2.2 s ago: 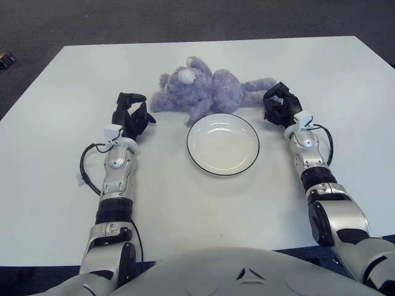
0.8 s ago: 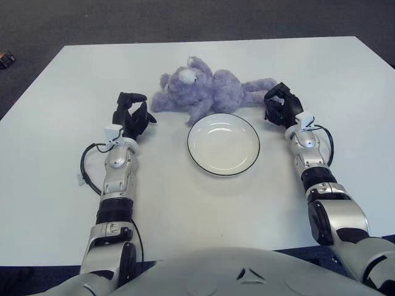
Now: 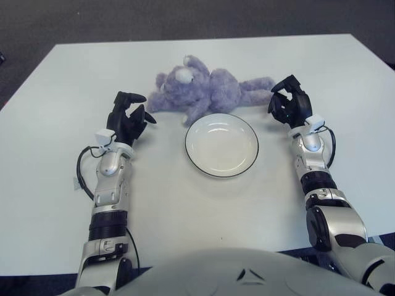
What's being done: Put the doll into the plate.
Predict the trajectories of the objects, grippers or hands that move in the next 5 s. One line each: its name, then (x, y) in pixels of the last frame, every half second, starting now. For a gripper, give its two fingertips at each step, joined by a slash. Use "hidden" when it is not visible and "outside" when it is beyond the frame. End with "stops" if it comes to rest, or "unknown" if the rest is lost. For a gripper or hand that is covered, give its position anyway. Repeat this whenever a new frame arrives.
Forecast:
purple plush rabbit doll: (209, 90) (214, 89) (218, 89) stops
white plate with dark rim: (222, 145) (227, 145) (231, 145) stops
left gripper: (156, 123)/(146, 99) (149, 113)/(139, 87) (143, 103)/(133, 76) (143, 88)/(134, 62) (143, 73)/(136, 48) (147, 61)/(143, 37) (158, 57)/(159, 36) (169, 61)/(173, 38) (176, 68)/(184, 37) (182, 76)/(193, 39) (186, 85)/(197, 46)
right gripper: (268, 113)/(272, 91) (269, 102)/(271, 79) (269, 93)/(270, 69) (270, 87)/(268, 62) (271, 81)/(267, 56) (271, 75)/(265, 50) (266, 62)/(263, 46) (258, 52)/(258, 43) (254, 62)/(249, 45) (250, 70)/(243, 44) (248, 76)/(241, 41)

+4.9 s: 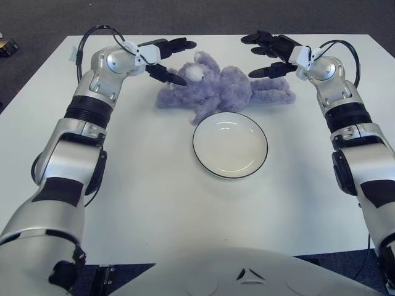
purple plush rabbit doll: (218, 89) (218, 89) (219, 89) (219, 90) (220, 90) (220, 90) (221, 91) (223, 93) stops
left gripper: (186, 84)/(196, 44) (189, 91)/(197, 51) (192, 95)/(199, 56) (193, 99)/(199, 60) (194, 101)/(199, 62) (194, 101)/(199, 63) (195, 102)/(199, 65) (195, 104)/(200, 66) (195, 105)/(200, 67) (195, 105)/(201, 66) (195, 103)/(201, 64)
right gripper: (249, 75)/(241, 41) (246, 79)/(239, 44) (242, 85)/(236, 52) (238, 89)/(233, 59) (237, 93)/(233, 63) (238, 94)/(234, 66) (239, 94)/(236, 69) (239, 96)/(238, 71) (240, 97)/(241, 74) (240, 98)/(243, 73) (239, 98)/(243, 71)

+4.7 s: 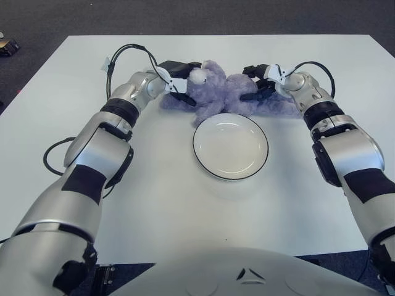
purple plush rabbit doll: (225, 94) (224, 90) (225, 84) (227, 74) (228, 66) (229, 66) (232, 80) stops
left gripper: (196, 104)/(201, 65) (195, 102)/(201, 63) (194, 99)/(200, 61) (190, 90)/(199, 55) (187, 82)/(202, 51) (186, 83)/(204, 59) (187, 99)/(203, 77) (189, 98)/(202, 70) (191, 92)/(200, 56) (194, 86)/(199, 43) (186, 51)/(189, 20)
right gripper: (240, 98)/(243, 73) (239, 98)/(244, 70) (238, 97)/(244, 66) (238, 91)/(243, 58) (243, 86)/(244, 57) (247, 88)/(245, 66) (249, 95)/(245, 76) (250, 97)/(244, 78) stops

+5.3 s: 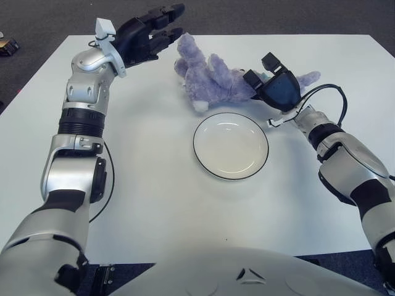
left gripper: (182, 30)/(184, 7) (185, 19)/(184, 1) (194, 35)/(202, 0) (197, 75)/(210, 31) (189, 88)/(209, 59) (185, 95)/(207, 70) (181, 100)/(204, 76) (183, 102)/(205, 77) (184, 102)/(206, 78) (184, 105)/(209, 74) (193, 97)/(221, 70)

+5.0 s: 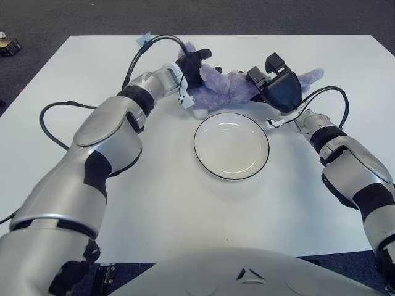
left gripper: (193, 97)/(221, 70) (191, 98)/(216, 74) (189, 99)/(211, 78) (188, 96)/(209, 76) (187, 92)/(208, 74) (186, 89)/(207, 71) (187, 89)/(208, 72) (189, 90)/(210, 74) (191, 91)/(213, 75) (193, 91)/(215, 76) (195, 92)/(217, 76)
right gripper: (251, 100)/(248, 78) (252, 96)/(252, 75) (254, 93)/(256, 73) (255, 86)/(257, 67) (255, 80)/(257, 60) (256, 73)/(256, 53) (254, 76)/(251, 58) (254, 81)/(247, 66) (257, 84)/(244, 72) (248, 79)/(242, 73) (243, 83)/(242, 74)

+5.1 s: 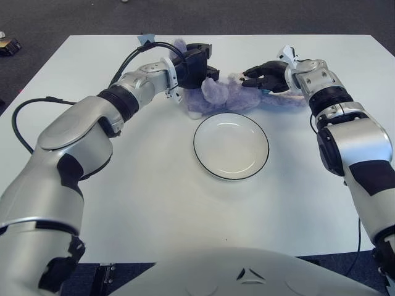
purple plush rabbit doll: (233, 92) (234, 93) (234, 94) (235, 96) (235, 97) (235, 97) (235, 96) (235, 94) (236, 92) (237, 87) (237, 82)
left gripper: (196, 92)/(217, 76) (196, 92)/(218, 77) (197, 92)/(218, 78) (197, 93)/(219, 79) (197, 93)/(219, 80) (197, 92)/(219, 79) (197, 92)/(219, 78) (198, 90)/(221, 76) (200, 88)/(223, 75) (204, 73)/(222, 51) (208, 62)/(221, 32)
right gripper: (242, 84)/(243, 74) (243, 93)/(243, 76) (244, 102)/(243, 78) (247, 106)/(243, 81) (251, 109)/(244, 83) (249, 109)/(242, 81) (248, 109)/(241, 80) (248, 107)/(243, 77) (249, 105)/(244, 74) (253, 104)/(249, 71) (256, 103)/(253, 69)

